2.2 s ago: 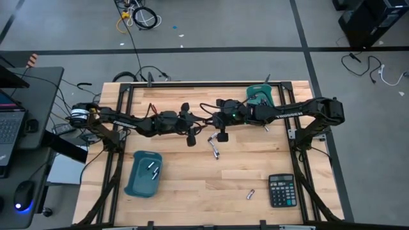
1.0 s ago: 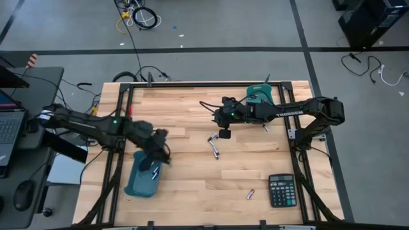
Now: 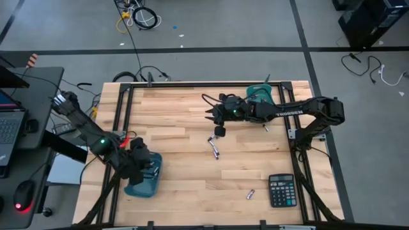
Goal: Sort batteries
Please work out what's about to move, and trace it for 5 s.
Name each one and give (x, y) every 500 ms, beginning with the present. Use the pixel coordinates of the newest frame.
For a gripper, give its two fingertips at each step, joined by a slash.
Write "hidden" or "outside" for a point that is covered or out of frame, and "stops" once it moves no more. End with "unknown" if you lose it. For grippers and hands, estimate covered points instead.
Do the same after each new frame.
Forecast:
robot's left gripper: (152, 163)/(152, 165) (151, 166)/(151, 168) (152, 165)/(152, 167) (152, 165)/(153, 168) (150, 165)/(151, 169) (152, 152)/(153, 157) (161, 135)/(163, 139) (167, 130)/(169, 134) (178, 126)/(179, 129) (181, 119)/(182, 123) (182, 121)/(184, 125)
robot's right gripper: (205, 117)/(206, 113) (205, 111)/(206, 107) (205, 112)/(206, 108) (205, 112)/(206, 108) (206, 113)/(206, 109) (207, 114)/(207, 110) (217, 124)/(218, 120) (214, 132)/(214, 127) (214, 134)/(214, 129) (214, 134)/(215, 129) (211, 130)/(213, 126)

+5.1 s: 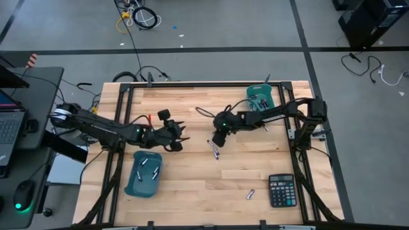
silver battery: (212, 143) hidden hidden hidden hidden hidden (209, 142) (209, 142) (210, 139) (209, 133) (206, 130)
silver battery: hidden hidden hidden hidden hidden hidden hidden hidden (268, 137) (273, 138) (280, 138)
robot's left gripper: (184, 122)/(185, 126) (187, 122)/(188, 126) (187, 122)/(188, 126) (187, 121)/(188, 125) (187, 121)/(189, 125) (194, 127)/(195, 132) (195, 145)/(194, 149) (199, 145)/(199, 149) (199, 143)/(199, 147) (201, 129)/(201, 133) (202, 127)/(202, 133)
robot's right gripper: (213, 133)/(215, 129) (211, 133)/(214, 129) (212, 135)/(215, 132) (213, 134)/(214, 132) (212, 132)/(212, 132) (207, 121)/(207, 121) (211, 138)/(212, 136) (209, 144)/(211, 139) (210, 142)/(212, 137) (211, 135)/(211, 134) (207, 131)/(208, 130)

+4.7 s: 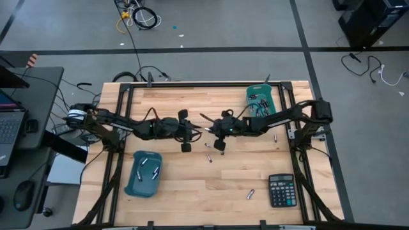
silver battery: (208, 130) (205, 130) (204, 130) (203, 130) (203, 130) (203, 130) (203, 130) (203, 130) (204, 129) (203, 129) (196, 135)
silver battery: (275, 138) (283, 138) (286, 139) stops
robot's left gripper: (202, 128)/(202, 132) (202, 126)/(203, 132) (203, 126)/(204, 133) (204, 129)/(204, 131) (205, 127)/(205, 133) (203, 126)/(204, 132) (205, 128)/(205, 133) (204, 126)/(204, 131) (204, 128)/(204, 129) (204, 123)/(204, 125) (188, 139)/(188, 141)
robot's right gripper: (209, 131)/(209, 130) (206, 131)/(206, 130) (204, 131)/(205, 130) (205, 132)/(205, 130) (204, 131)/(204, 130) (204, 131)/(205, 130) (204, 131)/(204, 130) (204, 131)/(205, 130) (204, 131)/(204, 130) (206, 130)/(207, 125) (219, 126)/(220, 121)

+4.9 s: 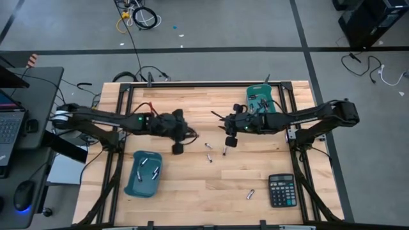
silver battery: (196, 135) hidden hidden hidden hidden hidden hidden hidden hidden (142, 171) (142, 171)
robot's left gripper: (195, 133)/(195, 135) (166, 146)/(166, 148) (145, 162)/(145, 164) (148, 163)/(149, 165) (154, 163)/(155, 165) (155, 161)/(156, 164) (155, 162)/(155, 164) (153, 163)/(154, 166) (151, 163)/(152, 169) (170, 139)/(171, 145) (181, 122)/(182, 128)
robot's right gripper: (218, 127)/(220, 122) (217, 125)/(218, 120) (216, 125)/(217, 120) (215, 124)/(217, 119) (212, 121)/(214, 115) (212, 121)/(214, 115) (209, 108)/(212, 103) (210, 115)/(211, 111) (207, 99)/(209, 95) (212, 110)/(212, 109) (245, 132)/(245, 132)

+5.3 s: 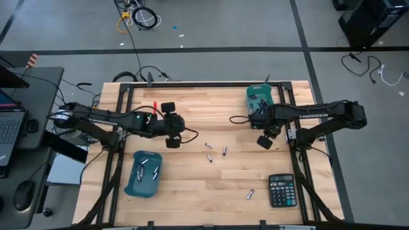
black and silver battery: hidden hidden hidden hidden hidden hidden hidden (220, 127) (215, 128) (212, 129) (212, 129)
robot's left gripper: (182, 118)/(183, 125) (186, 118)/(187, 124) (188, 117)/(189, 124) (189, 117)/(190, 123) (189, 116)/(190, 122) (189, 116)/(190, 122) (200, 129)/(200, 136) (202, 129)/(203, 136) (211, 124)/(212, 130) stops
robot's right gripper: (270, 135)/(270, 135) (268, 130)/(268, 130) (269, 130)/(270, 129) (264, 132)/(268, 128) (262, 132)/(266, 129) (263, 131)/(263, 131) (247, 135)/(247, 135) (226, 128)/(226, 128) (215, 131)/(215, 131) stops

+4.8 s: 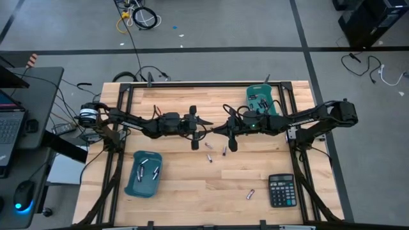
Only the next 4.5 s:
black and silver battery: (212, 129) (212, 129) (191, 145) (172, 159) (160, 166) (157, 168) (155, 169) stops
robot's left gripper: (213, 124)/(214, 130) (214, 127)/(214, 128) (210, 124)/(210, 125) (171, 159)/(170, 160) (152, 163)/(152, 164) (151, 162)/(152, 165) (154, 160)/(154, 164) (171, 133)/(172, 137) (176, 123)/(177, 127) (177, 118)/(179, 122)
robot's right gripper: (214, 131)/(214, 131) (214, 131)/(214, 131) (217, 131)/(218, 127) (221, 125)/(222, 121) (220, 124)/(221, 120) (220, 124)/(221, 120) (222, 123)/(223, 119) (230, 131)/(230, 127) (224, 144)/(223, 139) (223, 149)/(222, 145)

